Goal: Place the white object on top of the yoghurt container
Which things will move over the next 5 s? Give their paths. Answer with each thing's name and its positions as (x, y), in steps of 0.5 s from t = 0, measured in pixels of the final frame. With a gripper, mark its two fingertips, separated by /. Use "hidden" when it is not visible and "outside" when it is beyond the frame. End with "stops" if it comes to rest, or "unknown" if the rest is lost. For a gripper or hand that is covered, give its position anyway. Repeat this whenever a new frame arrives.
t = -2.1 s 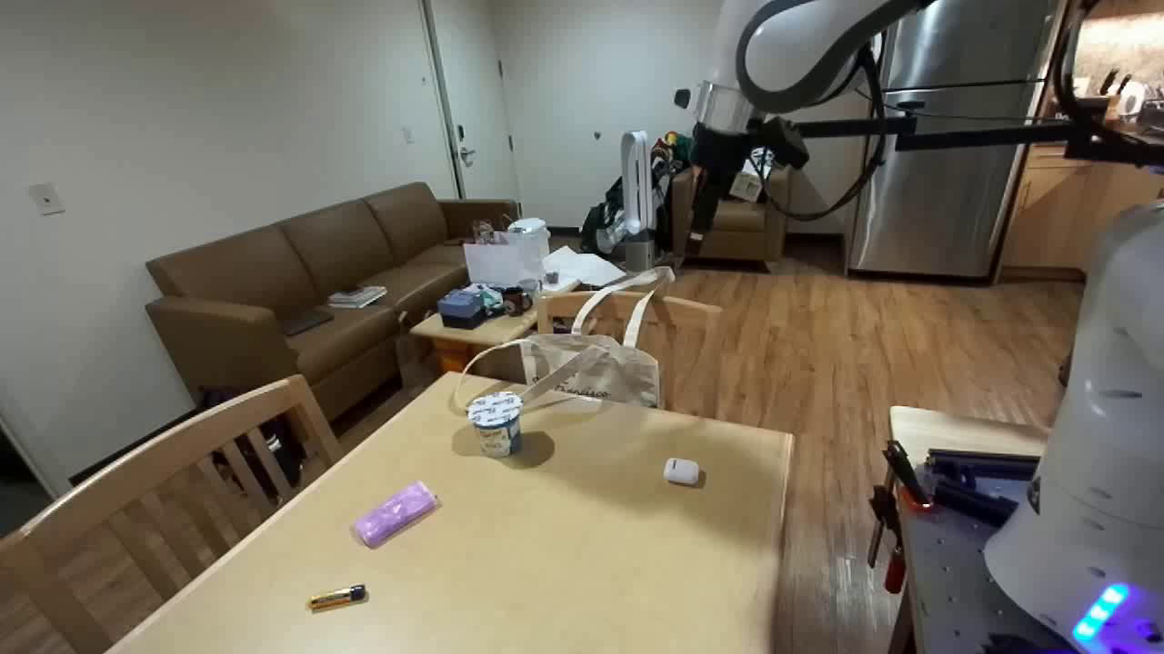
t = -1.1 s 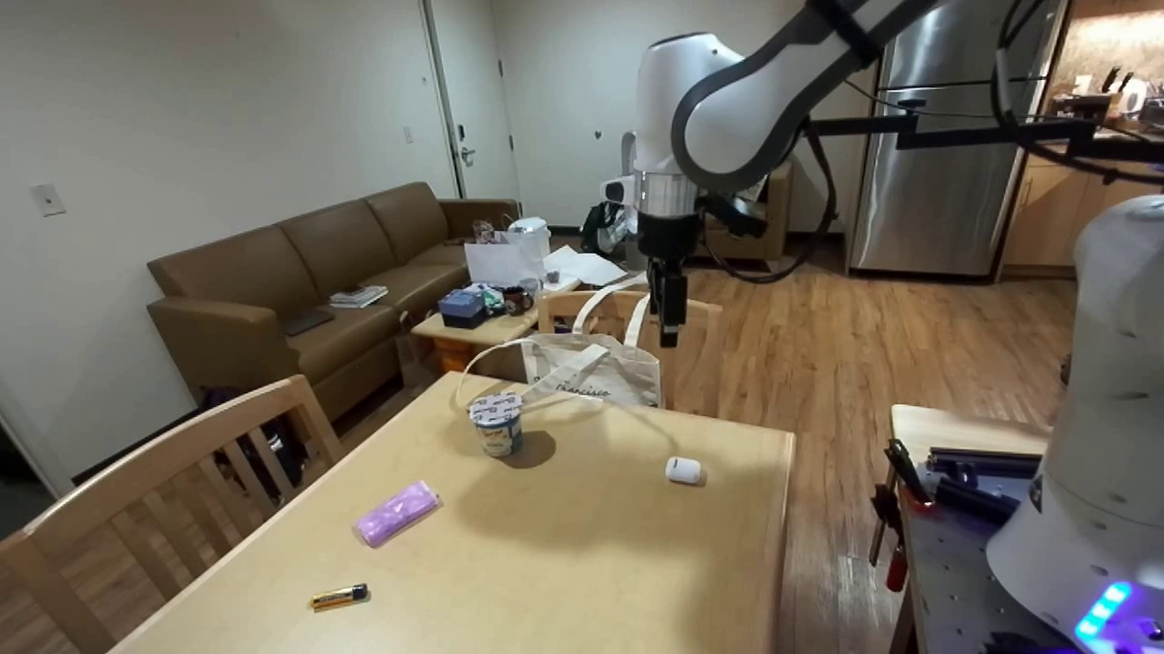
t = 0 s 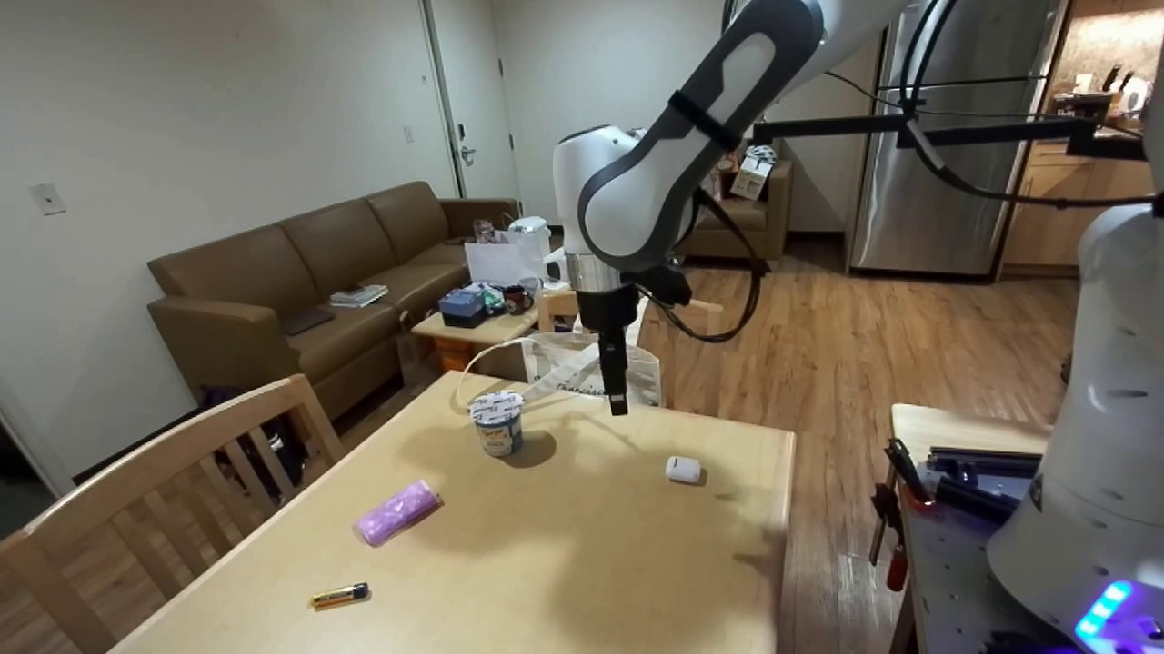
small white earbud case: (684, 470) (684, 470) (684, 470) (684, 470) (693, 471) (703, 469) (706, 454) (702, 452) (698, 451) (680, 433) (661, 415)
robot gripper: (620, 414)/(620, 387) (631, 447)/(644, 416) (649, 463)/(665, 431) (660, 462)/(667, 429) (677, 471)/(678, 437) (693, 477)/(693, 446) (700, 467)/(709, 449) (702, 466)/(712, 451) (704, 465)/(715, 454) (681, 445)/(691, 429) (658, 424)/(667, 405)

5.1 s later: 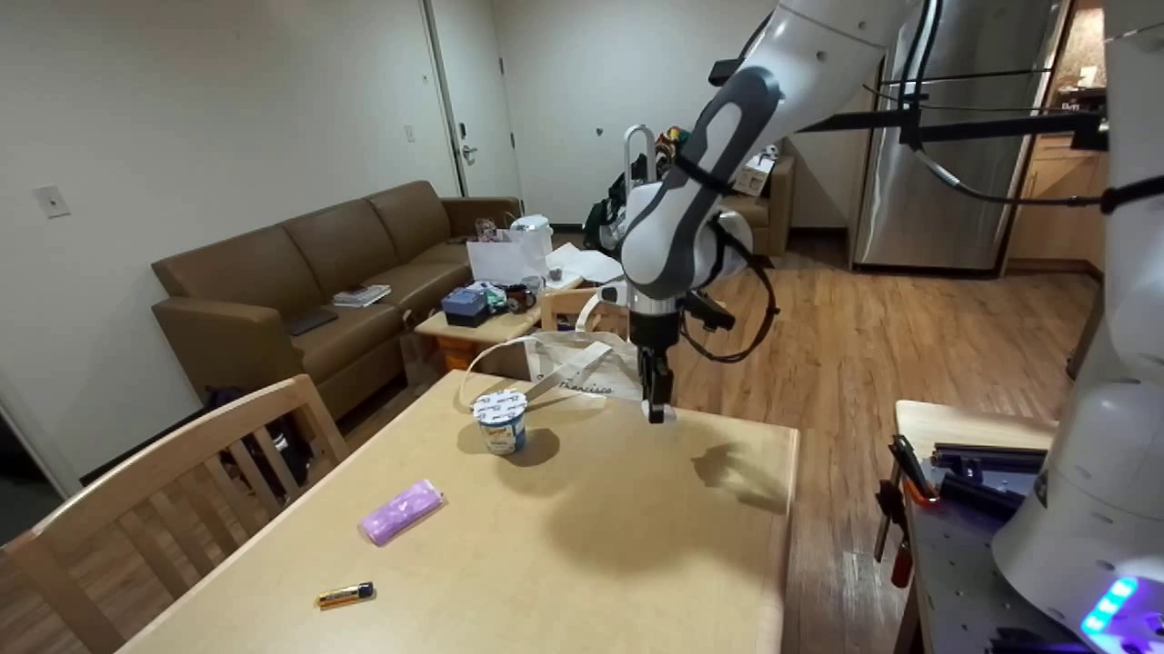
small white earbud case: (658, 412) (621, 402) (584, 392) (537, 345) (519, 316) (526, 308) (550, 302) (567, 304) (560, 306) (547, 303) (545, 300)
robot gripper: (655, 421)/(664, 401) (614, 409)/(625, 391) (573, 396)/(586, 381) (523, 344)/(538, 333) (505, 317)/(521, 305) (515, 312)/(528, 299) (541, 310)/(550, 294) (557, 314)/(563, 297) (551, 317)/(556, 299) (540, 314)/(545, 297) (540, 311)/(545, 295)

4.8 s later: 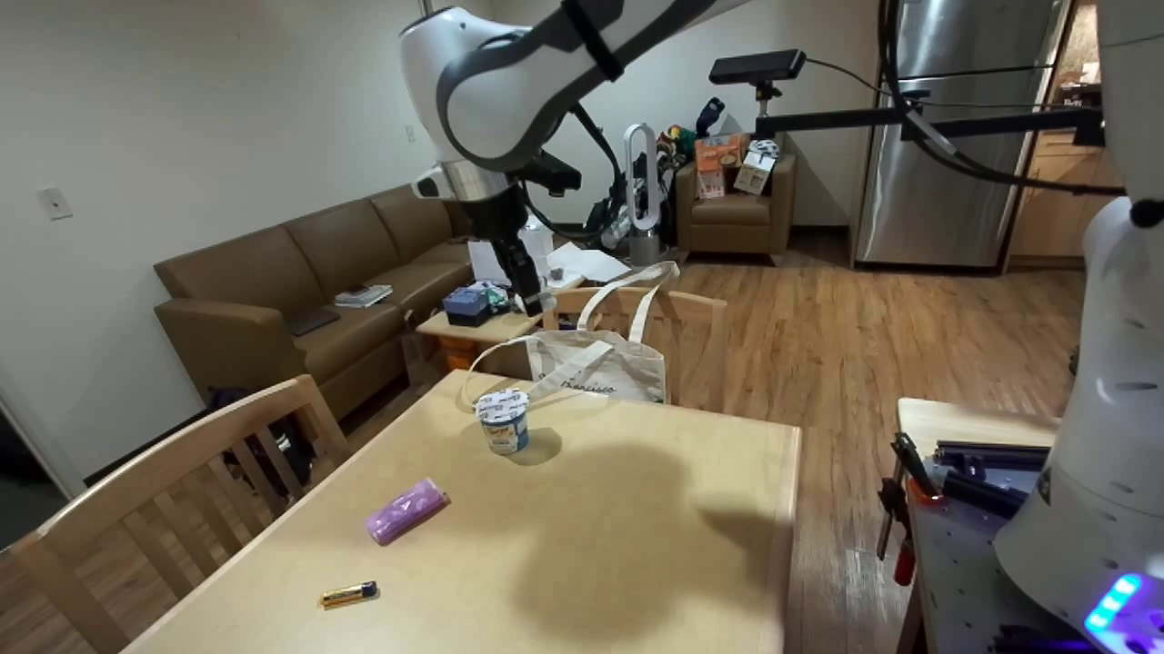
small white earbud case: (538, 302) (555, 298) (558, 300) (499, 313) (493, 332) (510, 341) (530, 349) (535, 351) (535, 351) (535, 351) (527, 359)
robot gripper: (533, 312)/(538, 296) (550, 309)/(553, 292) (555, 311)/(555, 292) (495, 324)/(498, 306) (485, 339)/(495, 323) (501, 350)/(511, 333) (520, 359)/(530, 341) (526, 363)/(535, 345) (526, 363)/(535, 345) (526, 363)/(535, 345) (518, 372)/(527, 353)

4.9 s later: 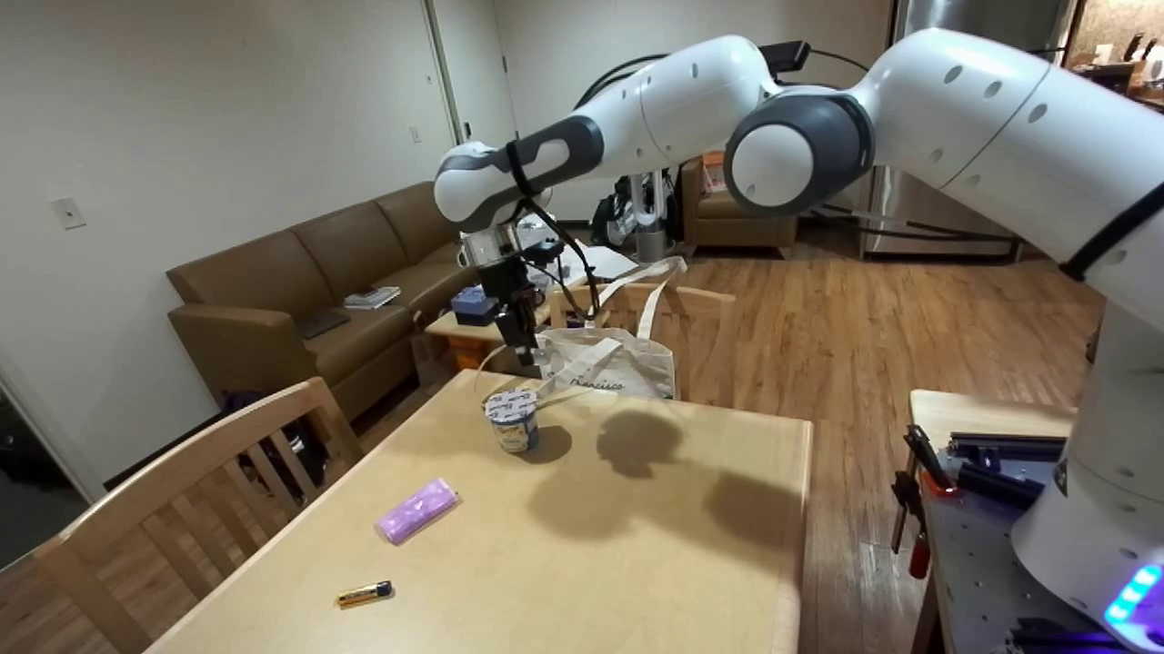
small white earbud case: (535, 351) (507, 383) (504, 388) (503, 392) (504, 395) (507, 397) (511, 399) stops
robot gripper: (526, 363)/(535, 345) (497, 394)/(506, 376) (492, 399)/(505, 379) (488, 403)/(507, 383) (488, 406)/(510, 387) (492, 407)/(516, 389) (496, 409)/(521, 392) (503, 403)/(528, 389) stops

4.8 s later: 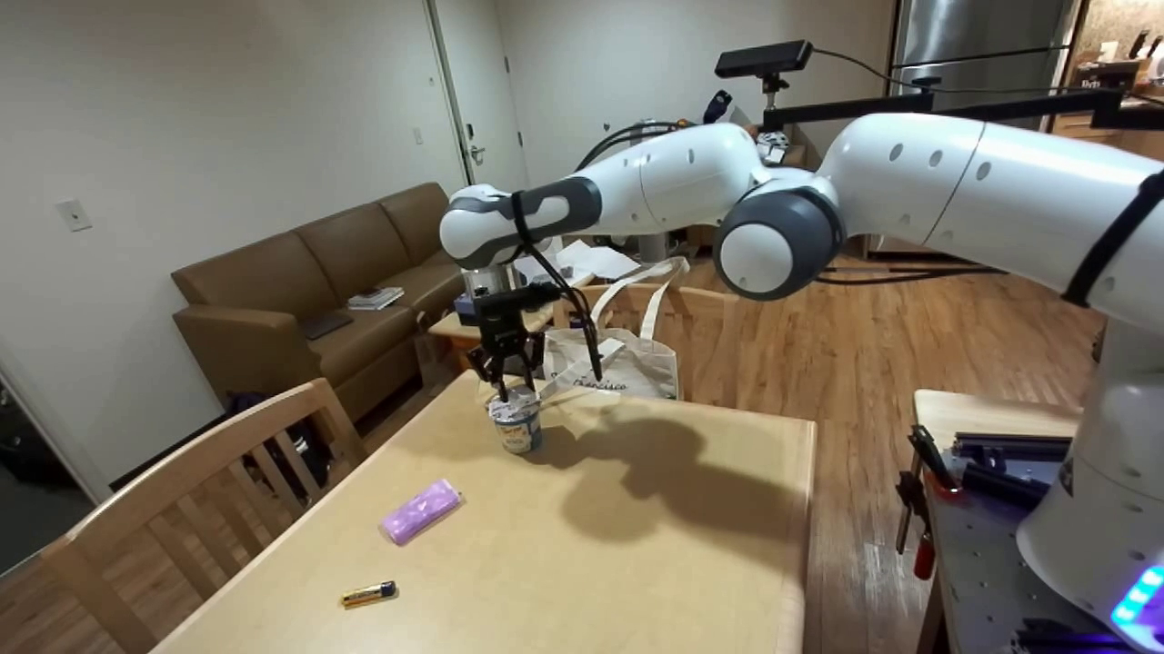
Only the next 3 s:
robot gripper: (504, 400)/(531, 389) (496, 394)/(524, 385) (487, 389)/(516, 381) (491, 393)/(528, 384) (495, 398)/(540, 387) (499, 392)/(546, 377) (502, 389)/(549, 371)

